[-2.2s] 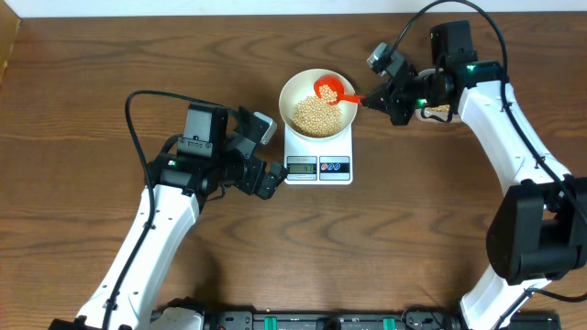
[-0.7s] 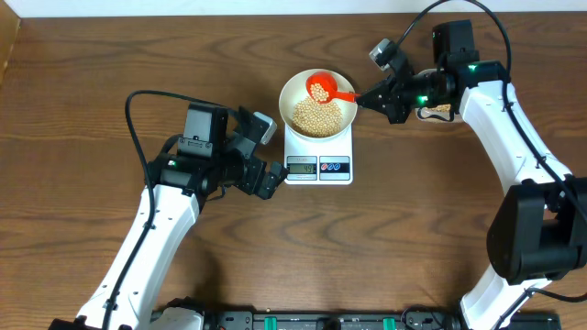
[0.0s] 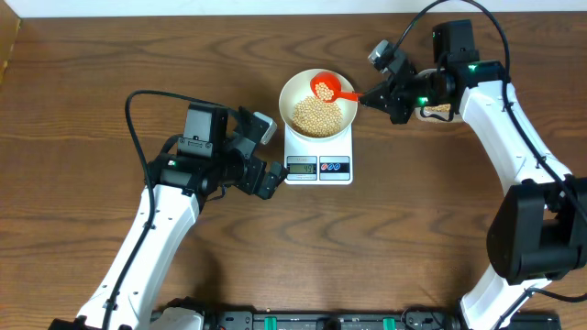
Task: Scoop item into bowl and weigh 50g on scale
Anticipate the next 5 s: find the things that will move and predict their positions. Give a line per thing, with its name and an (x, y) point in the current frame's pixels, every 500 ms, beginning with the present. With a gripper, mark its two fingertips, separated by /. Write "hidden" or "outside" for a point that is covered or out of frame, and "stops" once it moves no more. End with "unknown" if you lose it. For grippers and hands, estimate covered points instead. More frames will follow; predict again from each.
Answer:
red plastic scoop: (331, 89) (332, 88) (333, 88) (332, 88) (329, 84) (335, 65) (342, 57) (342, 57) (401, 66) (460, 74) (449, 84)
robot's right gripper: (362, 100)/(362, 100) (363, 99)/(363, 99) (364, 98)/(364, 98) (363, 98)/(363, 98) (361, 97)/(361, 97) (367, 80)/(367, 80) (375, 75)/(375, 75) (375, 74)/(375, 74) (445, 58)/(445, 58) (485, 96)/(485, 96) (470, 100)/(470, 100)

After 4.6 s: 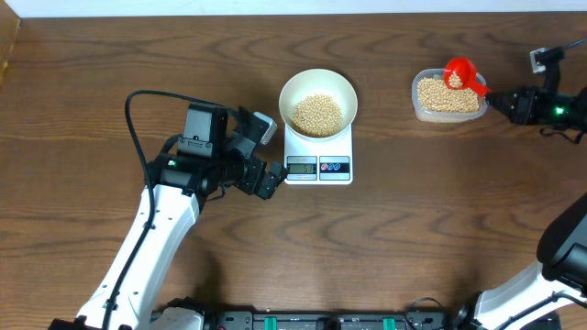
red plastic scoop: (464, 76) (450, 84) (459, 80) (447, 74) (368, 64) (321, 71) (324, 89) (325, 91) (322, 95) (319, 97) (314, 101)
robot's right gripper: (488, 98)/(488, 98) (472, 101)/(472, 101) (475, 96)/(475, 96) (477, 91)/(477, 91) (404, 57)/(404, 57) (349, 92)/(349, 92) (350, 101)/(350, 101) (351, 101)/(351, 101) (349, 104)/(349, 104) (340, 113)/(340, 113) (338, 115)/(338, 115)

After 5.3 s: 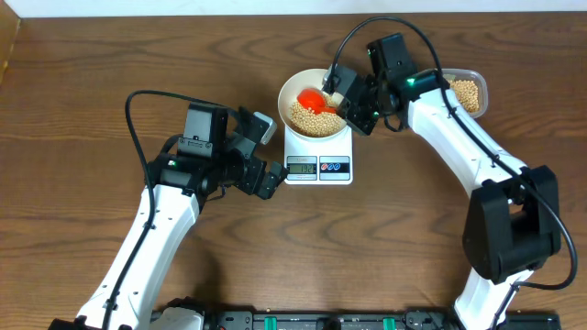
red plastic scoop: (315, 102) (315, 109) (310, 114) (311, 112) (319, 98) (325, 87) (324, 90) (323, 93) (321, 96) stops
robot's right gripper: (340, 112)/(340, 112) (339, 118)/(339, 118) (335, 122)/(335, 122) (332, 123)/(332, 123) (352, 105)/(352, 105) (358, 98)/(358, 98) (359, 98)/(359, 98) (351, 105)/(351, 105) (353, 105)/(353, 105) (353, 105)/(353, 105) (349, 107)/(349, 107)

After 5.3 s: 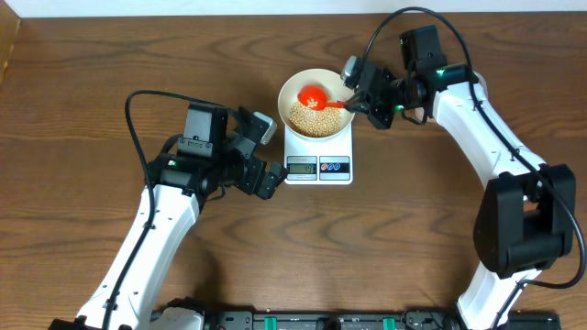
red plastic scoop: (317, 98) (323, 84) (321, 83) (326, 78) (340, 70) (414, 42) (460, 61) (462, 80) (460, 78) (440, 78) (390, 88)
robot's right gripper: (348, 106)/(348, 106) (354, 96)/(354, 96) (352, 96)/(352, 96) (359, 91)/(359, 91) (363, 82)/(363, 82) (439, 61)/(439, 61) (489, 90)/(489, 90) (474, 97)/(474, 97) (472, 93)/(472, 93) (457, 73)/(457, 73) (363, 80)/(363, 80)

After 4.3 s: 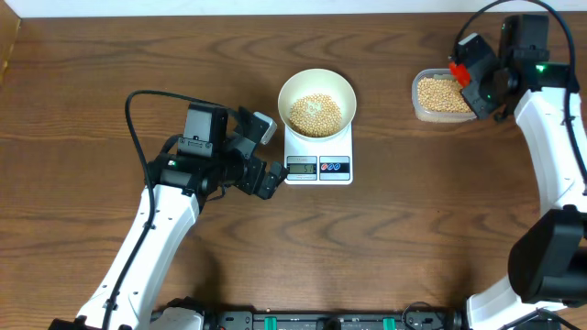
red plastic scoop: (460, 74) (410, 84) (360, 93) (320, 104) (318, 108) (315, 111) (313, 113) (311, 111) (313, 108) (317, 106) (313, 112)
robot's right gripper: (476, 88)/(476, 88) (397, 65)/(397, 65) (353, 97)/(353, 97) (348, 112)/(348, 112) (349, 114)/(349, 114) (341, 118)/(341, 118) (340, 120)/(340, 120) (336, 120)/(336, 120) (352, 109)/(352, 109) (346, 113)/(346, 113) (341, 121)/(341, 121)

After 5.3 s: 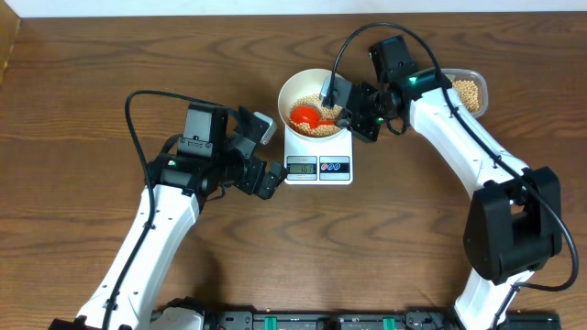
red plastic scoop: (309, 117) (309, 111) (318, 96) (317, 95) (356, 68) (431, 65) (463, 76) (467, 85) (468, 84) (474, 78) (468, 92)
robot's right gripper: (338, 123)/(338, 123) (339, 118)/(339, 118) (351, 107)/(351, 107) (351, 105)/(351, 105) (390, 84)/(390, 84) (467, 89)/(467, 89) (501, 98)/(501, 98) (484, 101)/(484, 101) (479, 96)/(479, 96) (497, 96)/(497, 96) (482, 105)/(488, 106)

